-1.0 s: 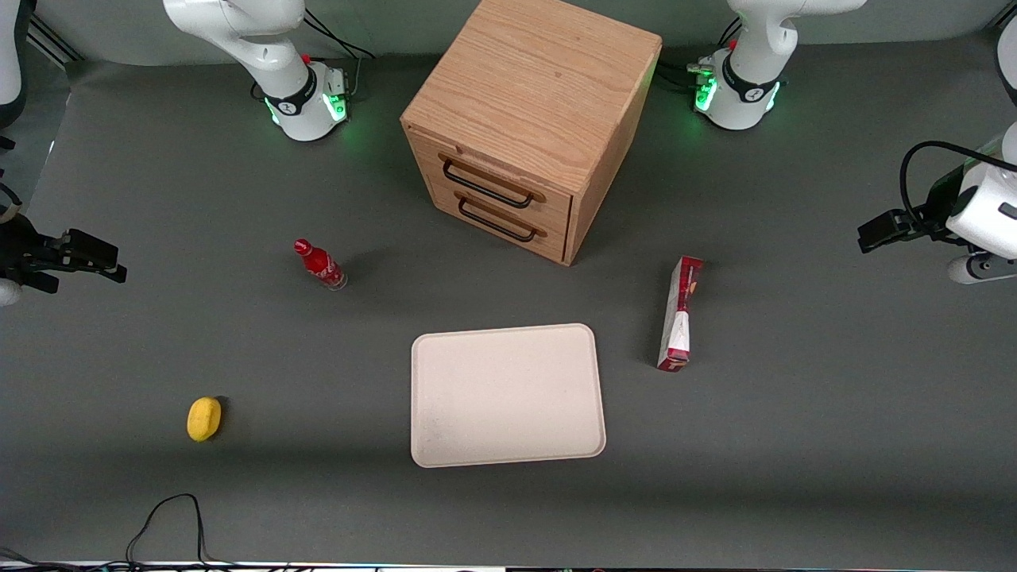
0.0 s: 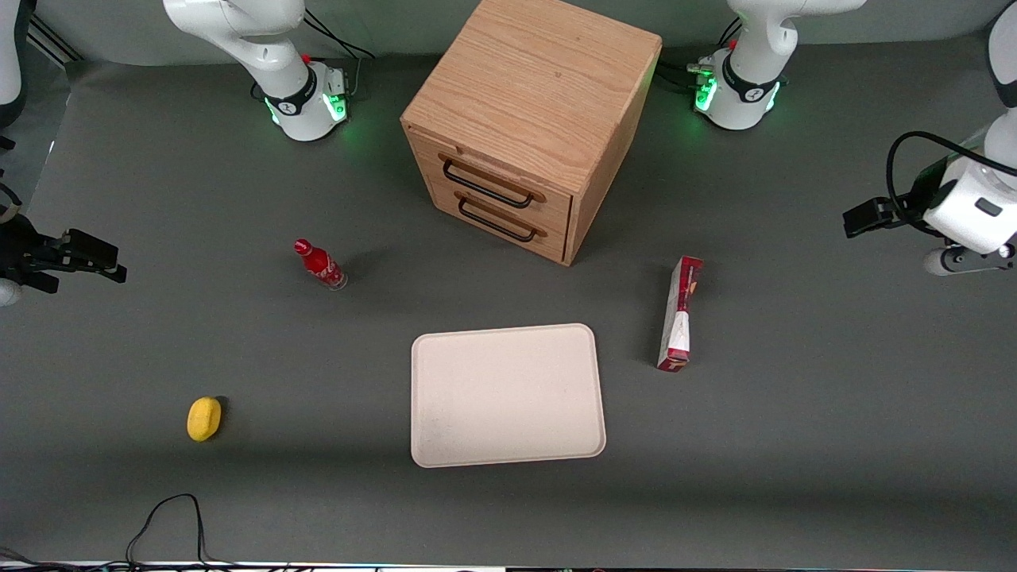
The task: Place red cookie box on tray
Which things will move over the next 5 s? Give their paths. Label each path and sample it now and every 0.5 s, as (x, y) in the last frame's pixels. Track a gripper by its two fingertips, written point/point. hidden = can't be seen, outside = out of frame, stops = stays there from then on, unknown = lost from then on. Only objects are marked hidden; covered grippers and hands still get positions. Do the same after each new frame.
red cookie box: (680, 315) (680, 315) (680, 315) (680, 315) (680, 315) (680, 315) (679, 313) (686, 301) (727, 252) (739, 243) (653, 320)
gripper: (848, 231)/(913, 222) (738, 222)/(802, 215) (695, 233)/(756, 227) (686, 271)/(740, 271) (669, 298)/(715, 300) (659, 306)/(693, 309) (677, 309)/(679, 310) (684, 303)/(686, 303) (730, 243)/(732, 244) (749, 233)/(752, 234) (646, 316)/(648, 316)

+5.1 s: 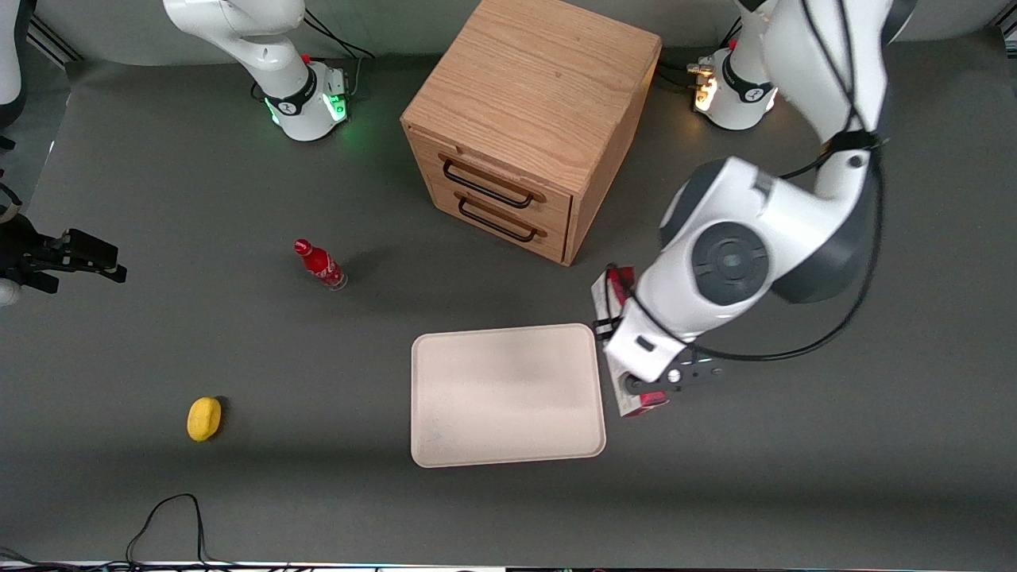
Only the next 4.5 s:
red cookie box: (628, 342) (598, 364) (581, 379) stops
gripper: (623, 335)/(625, 335) (584, 359)/(585, 359) (574, 374)/(576, 374) (577, 380)/(579, 380) (563, 382)/(585, 380) (553, 384)/(598, 378) (581, 374)/(632, 367) (671, 313)/(731, 311) (831, 222)/(895, 220) (875, 189)/(945, 182)

